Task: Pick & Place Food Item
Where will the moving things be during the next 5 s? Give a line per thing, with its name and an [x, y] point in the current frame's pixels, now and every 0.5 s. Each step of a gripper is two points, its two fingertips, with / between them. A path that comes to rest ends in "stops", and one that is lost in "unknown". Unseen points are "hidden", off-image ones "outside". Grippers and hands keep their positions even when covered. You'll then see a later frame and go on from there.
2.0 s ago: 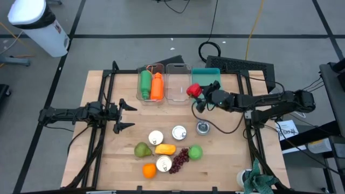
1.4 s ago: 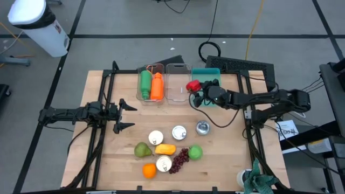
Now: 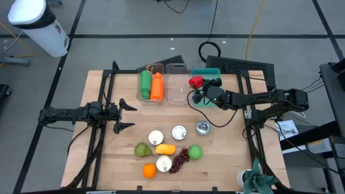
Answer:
red bell pepper: [196, 82] [201, 79] [194, 85] [188, 88] [185, 80] [180, 76] [174, 74] [176, 78] stops
robot's right gripper: [194, 84]/[202, 79] [198, 82]/[207, 77] [194, 86]/[202, 80] [187, 93]/[193, 85] [186, 83]/[193, 76] [173, 77]/[179, 70] [173, 76]/[179, 70] [174, 79]/[181, 71] [183, 91]/[189, 81] [194, 127]/[196, 114] [202, 156]/[201, 142]

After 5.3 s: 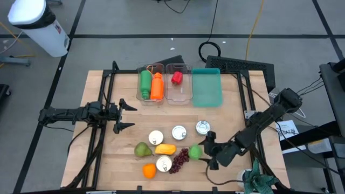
robot's right gripper: [199, 159]/[198, 145] [192, 154]/[193, 142] [194, 153]/[196, 142] [196, 151]/[196, 141] [195, 150]/[196, 140] [197, 153]/[197, 143] [196, 157]/[194, 143] [198, 159]/[196, 145] [195, 159]/[194, 145] stops

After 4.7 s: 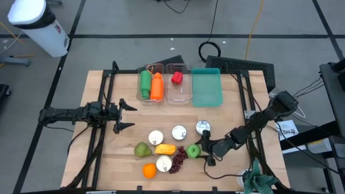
green apple: [194, 151] [190, 146] [187, 140] [184, 134] [182, 111] [181, 89] [183, 79] [181, 81] [184, 81] [186, 78] [187, 79]
robot's right gripper: [196, 157]/[194, 146] [196, 156]/[194, 145] [192, 150]/[191, 139] [186, 138]/[186, 128] [181, 118]/[182, 108] [180, 92]/[184, 84] [181, 79]/[186, 73] [180, 82]/[185, 76] [182, 83]/[188, 77] [185, 79]/[191, 73] [184, 79]/[192, 73]

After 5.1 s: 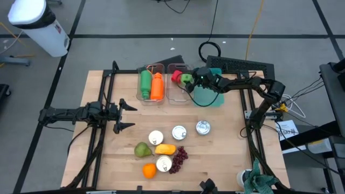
bunch of purple grapes: [178, 160] [178, 160] [178, 160] [178, 160] [178, 160] [178, 160] [178, 160] [178, 160] [178, 159] [186, 150] [189, 136]
robot's right gripper: [184, 79]/[192, 73] [183, 80]/[190, 73] [180, 113]/[177, 102] [204, 173]/[192, 162] [193, 171]/[187, 157] [184, 160]/[181, 147] [183, 157]/[181, 150] [182, 155]/[181, 152] [183, 153]/[183, 151] [191, 146]/[190, 145] [194, 135]/[194, 133]

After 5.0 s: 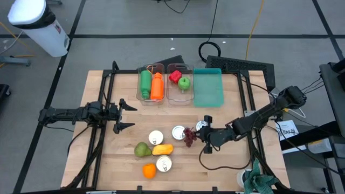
bunch of purple grapes: [189, 136] [189, 136] [190, 132] [191, 127] [191, 120] [191, 114] [189, 109] [184, 105] [183, 100] [187, 87] [192, 84]
robot's right gripper: [194, 135]/[194, 133] [194, 135]/[194, 133] [194, 135]/[194, 133] [194, 127]/[195, 126] [195, 121]/[196, 120] [196, 115]/[197, 114] [194, 109]/[195, 108] [190, 105]/[190, 104] [188, 98]/[189, 97] [192, 85]/[193, 84] [197, 83]/[198, 82]

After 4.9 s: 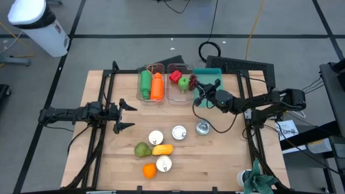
bunch of purple grapes: [192, 83] [190, 87] [187, 90] [183, 94] stops
robot's left gripper: [137, 110]/[135, 124] [137, 110]/[135, 124] [137, 110]/[135, 124] [137, 110]/[135, 124] [137, 110]/[135, 124] [137, 110]/[135, 124] [137, 110]/[135, 124] [137, 110]/[135, 124] [137, 108]/[135, 122] [136, 106]/[133, 116] [138, 102]/[140, 110]
robot's right gripper: [196, 83]/[197, 82] [192, 88]/[193, 87] [192, 89]/[192, 88] [189, 91]/[192, 87] [187, 96]/[191, 90] [193, 125]/[194, 114] [203, 136]/[204, 125] [206, 134]/[207, 125] [208, 139]/[208, 129] [210, 140]/[210, 130] [208, 133]/[208, 124]

